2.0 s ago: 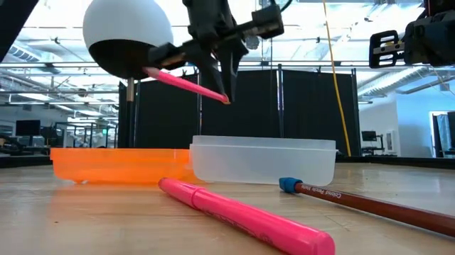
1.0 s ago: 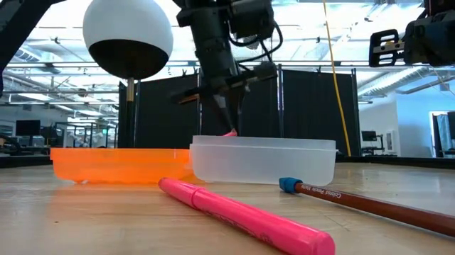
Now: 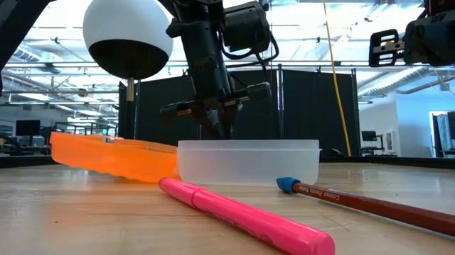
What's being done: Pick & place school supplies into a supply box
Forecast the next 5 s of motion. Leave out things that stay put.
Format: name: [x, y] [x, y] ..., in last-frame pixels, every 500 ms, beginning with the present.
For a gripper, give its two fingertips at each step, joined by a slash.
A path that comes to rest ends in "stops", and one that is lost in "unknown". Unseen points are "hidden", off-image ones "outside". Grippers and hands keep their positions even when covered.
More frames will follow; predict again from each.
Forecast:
pink highlighter: [247, 217] [247, 217] [247, 217] [247, 217] [247, 217] [247, 217] [247, 217] [247, 217] [247, 217] [244, 218] [240, 184]
clear supply box with orange lid: [185, 160] [179, 160] stops
left gripper: [224, 152]/[230, 151] [216, 153]/[229, 151] [218, 147]/[232, 144] [247, 52]/[265, 39] [270, 33]/[286, 20] [290, 39]/[303, 28] [310, 45]/[320, 37] [256, 120]/[288, 107] [202, 195]/[255, 176] [213, 219]/[244, 204] [218, 150]/[234, 142]
right gripper: [407, 38]/[412, 37] [407, 39]/[412, 37] [407, 39]/[412, 38] [407, 39]/[412, 38] [406, 40]/[412, 38] [405, 40]/[411, 39] [404, 41]/[409, 40] [398, 46]/[403, 45] [392, 51]/[397, 50] [390, 47]/[396, 46] [390, 46]/[395, 44]

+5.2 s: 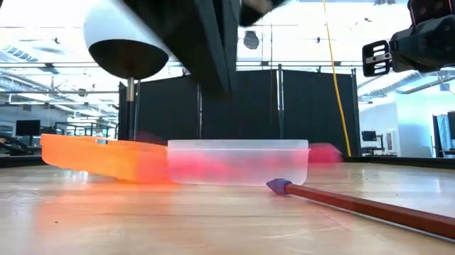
pink highlighter: [238, 161] [148, 190] [114, 195] [114, 195] [117, 194] [140, 190] [195, 182] [252, 178] [254, 180] stops
left gripper: [219, 98]/[230, 94] [234, 64]/[242, 60] [213, 94]/[215, 85] [137, 140]/[137, 128] [79, 209]/[88, 196] [93, 202]/[98, 195] [152, 142]/[159, 136] [208, 50]/[214, 47] [189, 30]/[194, 25] [169, 9]/[173, 4] [117, 28]/[123, 22]
right gripper: [390, 45]/[395, 44] [389, 43]/[395, 41] [388, 41]/[394, 40] [388, 41]/[394, 40] [388, 41]/[394, 40] [388, 41]/[394, 40] [388, 41]/[394, 40] [388, 41]/[394, 40] outside outside [364, 12]/[369, 16]

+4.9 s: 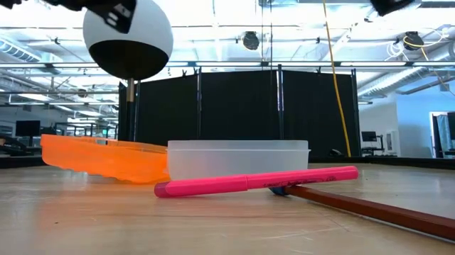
pink highlighter: [256, 181] [256, 181] [256, 181] [256, 181] [256, 181] [256, 181] [257, 182] [258, 183] [244, 110] [230, 21] [245, 62]
left gripper: [124, 32]/[129, 25] [91, 14]/[95, 8] [101, 29]/[105, 24] [100, 38]/[103, 33] [100, 40]/[103, 35] [100, 44]/[103, 39] stops
right gripper: [376, 10]/[382, 15] [315, 19]/[320, 22] [263, 144]/[277, 142] [234, 129]/[252, 127] [226, 155]/[259, 162] [233, 174]/[257, 187] [229, 185]/[246, 197] [229, 191]/[240, 200] [224, 119]/[235, 125] [206, 30]/[218, 35] [225, 66]/[234, 73]

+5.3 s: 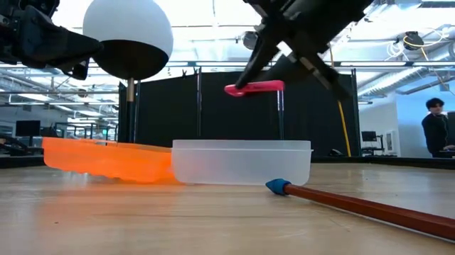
pink highlighter: [255, 87] [249, 84] [244, 81] [248, 103] [246, 134] [234, 145] hidden hidden hidden hidden hidden
left gripper: [100, 49]/[104, 44] [98, 60]/[102, 55] [96, 70]/[100, 65] [93, 71]/[97, 66] [92, 74]/[96, 69] [89, 87]/[93, 82] [88, 90]/[92, 85] [87, 94]/[91, 90] [91, 77]/[95, 72] [93, 68]/[97, 64] [94, 73]/[98, 68]
right gripper: [236, 88]/[244, 96] [231, 86]/[239, 92] [226, 84]/[235, 89] [232, 107]/[241, 112] [235, 136]/[243, 141] [228, 142]/[237, 147] [225, 142]/[235, 147] [225, 70]/[233, 75] [266, 35]/[272, 40] [309, 47]/[314, 53] [342, 41]/[346, 47]

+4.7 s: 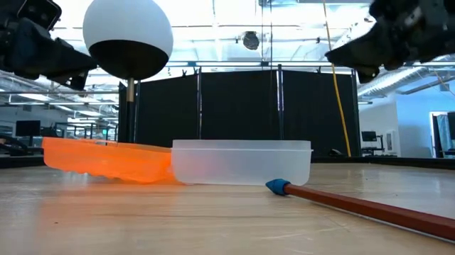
brown pencil with blue eraser cap: [370, 209] [370, 209] [370, 209] [370, 209] [370, 209] [370, 209] [370, 209] [370, 209] [370, 209] [370, 202] [370, 166]
left gripper: [94, 67]/[97, 62] [95, 77]/[98, 72] [97, 86]/[100, 81] [163, 30]/[168, 26] [291, 35]/[299, 30] [343, 96]/[357, 91] [322, 115]/[365, 104] [285, 194]/[330, 175] [275, 195]/[318, 180] [268, 191]/[307, 179] [271, 163]/[299, 155]
right gripper: [325, 55]/[330, 61] [353, 33]/[356, 38] [367, 8]/[369, 15] [367, 7]/[369, 14] [367, 7]/[369, 14] [365, 13]/[368, 20] stops

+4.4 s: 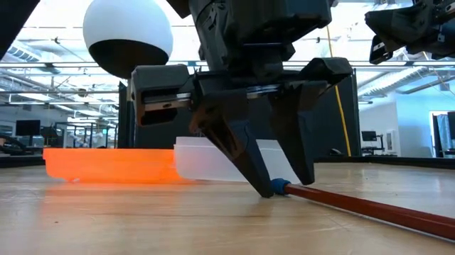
brown pencil with blue eraser cap: [370, 209] [370, 173] [370, 137] [359, 116] [280, 80] [244, 101] [227, 105] [211, 101] [195, 96] [215, 114] [214, 124]
left gripper: [267, 196]/[309, 183] [270, 168]/[300, 160] [273, 140]/[292, 136] [258, 91]/[269, 88] [232, 62]/[239, 60] [221, 69]/[226, 68] [217, 77]/[223, 76] [214, 83]/[220, 81] [211, 89]/[217, 87] [225, 103]/[230, 100] [221, 116]/[226, 113]
right gripper: [365, 15]/[368, 21] [365, 15]/[368, 21] [365, 15]/[368, 21] [365, 16]/[367, 23] [364, 24]/[366, 31] [362, 29]/[364, 35] [362, 25]/[364, 32] [363, 20]/[365, 26] [363, 14]/[365, 20] [363, 16]/[365, 22] [363, 19]/[365, 25]

